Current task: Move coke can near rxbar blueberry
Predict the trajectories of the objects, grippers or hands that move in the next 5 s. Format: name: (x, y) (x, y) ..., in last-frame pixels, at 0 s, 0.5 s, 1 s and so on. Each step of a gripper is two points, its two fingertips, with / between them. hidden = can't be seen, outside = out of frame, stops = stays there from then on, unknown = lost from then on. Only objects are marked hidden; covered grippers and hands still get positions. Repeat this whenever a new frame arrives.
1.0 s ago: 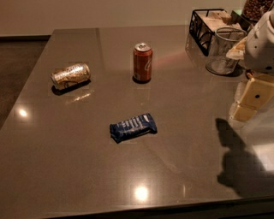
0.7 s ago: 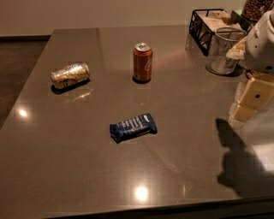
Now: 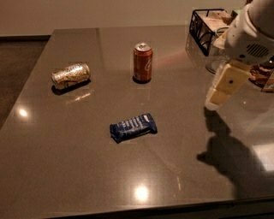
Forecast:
red coke can: (143, 63) (143, 63) (143, 63) (143, 63) (143, 63) (143, 63) (143, 62) (140, 64) (133, 69) (128, 80) (127, 85)
robot gripper: (211, 106)/(215, 44) (191, 93)/(202, 39) (172, 80)/(190, 36) (155, 69)/(177, 36) (141, 64)/(165, 35) (135, 63)/(154, 40) (134, 62)/(144, 50) (131, 64)/(141, 52) (125, 70)/(134, 57) (120, 81)/(130, 67) (119, 88)/(129, 73)

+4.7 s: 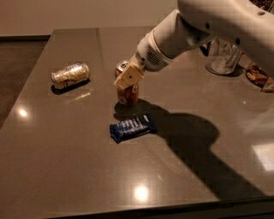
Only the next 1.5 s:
red coke can: (127, 83) (128, 86) (129, 89) (130, 92)
robot gripper: (118, 85)/(128, 71) (119, 89)/(129, 74) (119, 94)/(130, 78) (120, 97)/(131, 81)

